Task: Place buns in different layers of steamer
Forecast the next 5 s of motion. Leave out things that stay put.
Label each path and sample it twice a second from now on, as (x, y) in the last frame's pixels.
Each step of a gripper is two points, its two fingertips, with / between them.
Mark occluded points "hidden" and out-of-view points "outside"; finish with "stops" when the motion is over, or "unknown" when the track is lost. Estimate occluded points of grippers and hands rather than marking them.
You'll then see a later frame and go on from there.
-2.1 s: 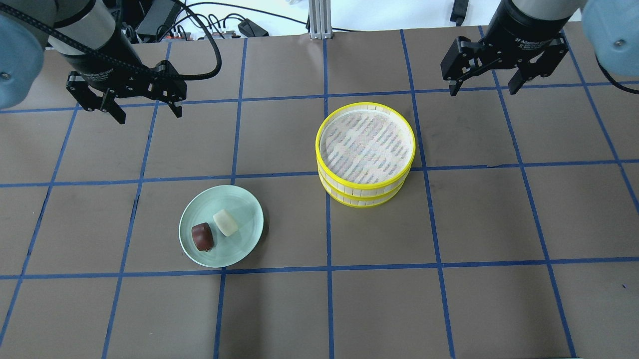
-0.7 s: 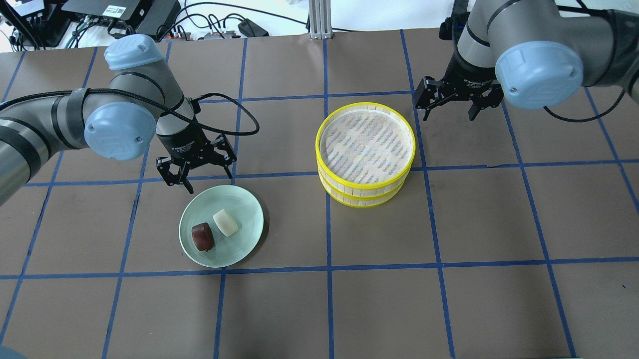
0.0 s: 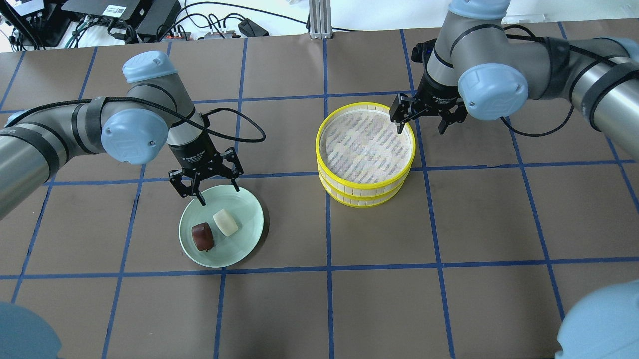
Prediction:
white bun: (226, 222) (226, 222) (226, 222) (226, 222) (226, 222) (226, 222) (229, 222) (227, 213) (219, 194) (239, 168) (273, 142)
yellow-rimmed steamer layer: (365, 150) (365, 150) (365, 150) (365, 150) (365, 150) (365, 148) (365, 145) (374, 139) (404, 125) (451, 121) (500, 122)
robot's left gripper: (206, 203)/(237, 190) (207, 214)/(237, 202) (211, 218)/(240, 206) (211, 220)/(240, 208) (211, 220)/(239, 208) (212, 221)/(240, 209) (216, 217)/(239, 208) (223, 206)/(228, 204) (215, 186)/(218, 185) (223, 158)/(226, 157) (268, 133)/(270, 132)
robot's right gripper: (401, 131)/(439, 131) (395, 138)/(432, 139) (394, 138)/(430, 139) (398, 139)/(424, 140) (402, 141)/(419, 141) (406, 141)/(415, 142) (409, 141)/(413, 141) (413, 137)/(416, 137) (440, 119)/(444, 119) (513, 109)/(516, 108) (544, 111)/(547, 110)

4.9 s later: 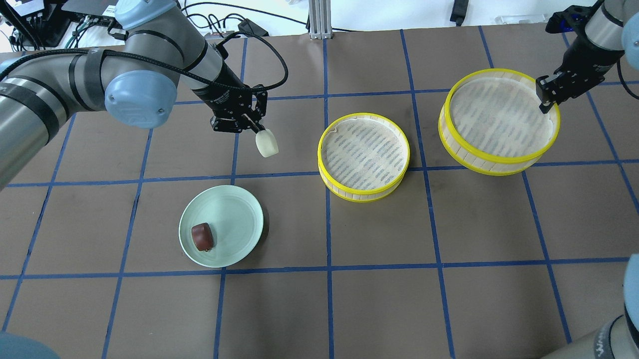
white bun: (267, 143) (309, 138) (331, 138) (347, 141) (344, 141) (344, 141) (344, 141) (344, 141) (344, 141) (344, 141) hidden
yellow-rimmed steamer layer: (499, 122) (502, 126) (502, 127) (501, 128) (501, 128) (501, 128) (500, 128) (497, 127) (471, 123) (427, 120) (403, 126)
robot's left gripper: (262, 133)/(265, 132) (306, 126)/(308, 124) (328, 130)/(330, 129) (341, 132)/(345, 129) (334, 135)/(351, 117) (264, 140)/(298, 119) (204, 162)/(244, 150) (191, 196)/(232, 189) (189, 211)/(230, 205) (187, 216)/(227, 210) (189, 222)/(229, 216)
robot's right gripper: (543, 110)/(546, 110) (544, 113)/(548, 112) (543, 115)/(547, 114) (543, 115)/(547, 115) (543, 116)/(547, 115) (543, 115)/(547, 115) (542, 116)/(546, 116) (541, 116)/(544, 116) (525, 116)/(529, 116) (464, 112)/(467, 112) (417, 122)/(421, 123)

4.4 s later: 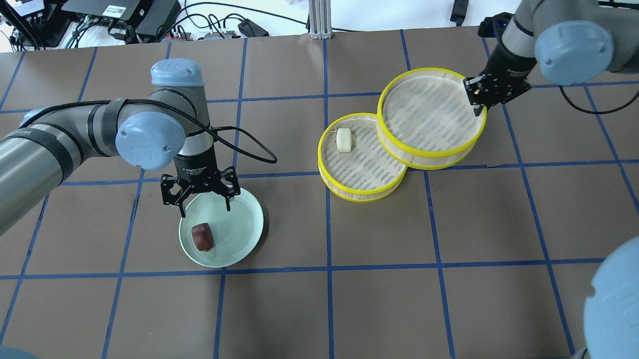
brown bun: (203, 236) (203, 236) (203, 236) (203, 236) (203, 236) (203, 236) (204, 232) (206, 225) (207, 215) (204, 193) (209, 177)
yellow-rimmed steamer layer: (431, 119) (407, 125) (382, 131) (367, 137) (366, 140) (366, 141) stops
robot's left gripper: (187, 215)/(227, 209) (190, 221)/(229, 215) (186, 225)/(224, 222) (185, 226)/(223, 223) (192, 230)/(220, 227) (190, 231)/(218, 229) (191, 235)/(218, 233) (200, 233)/(211, 232) (204, 208)/(209, 208) (200, 185)/(204, 184) (201, 176)/(205, 175)
robot's right gripper: (476, 113)/(479, 113) (422, 120)/(425, 120) (412, 129)/(416, 130) (411, 136)/(415, 136) (410, 138)/(414, 139) (410, 139)/(414, 139) (410, 141)/(413, 141) (410, 142)/(413, 142) (409, 142)/(413, 142) (404, 141)/(418, 142) (401, 119)/(438, 121)

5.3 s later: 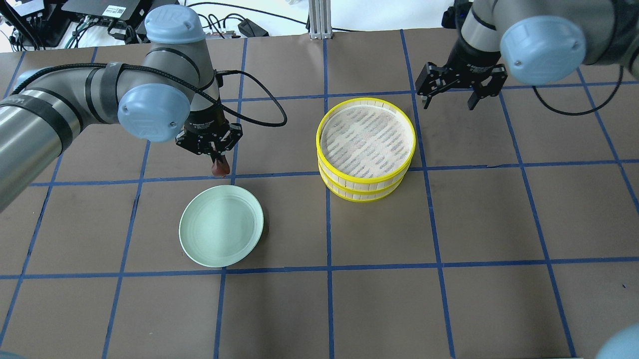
brown bun: (220, 166) (261, 144) (302, 118) (332, 115) (335, 123) (335, 133) (337, 140) stops
robot's left gripper: (216, 162)/(220, 161) (258, 140)/(261, 139) (298, 111)/(302, 110) (327, 110)/(330, 108) (342, 124)/(350, 119) (330, 131)/(362, 108) (337, 126)/(370, 101) (277, 120)/(315, 102) (189, 122)/(231, 111) (149, 122)/(195, 113) (149, 120)/(198, 112)
robot's right gripper: (427, 105)/(469, 107) (470, 100)/(521, 99) (461, 101)/(513, 98) (458, 103)/(510, 100) (458, 103)/(510, 101) (458, 104)/(510, 101) (458, 104)/(510, 102) (458, 104)/(509, 101) (456, 103)/(507, 101) (450, 104)/(502, 102) (451, 104)/(502, 103)

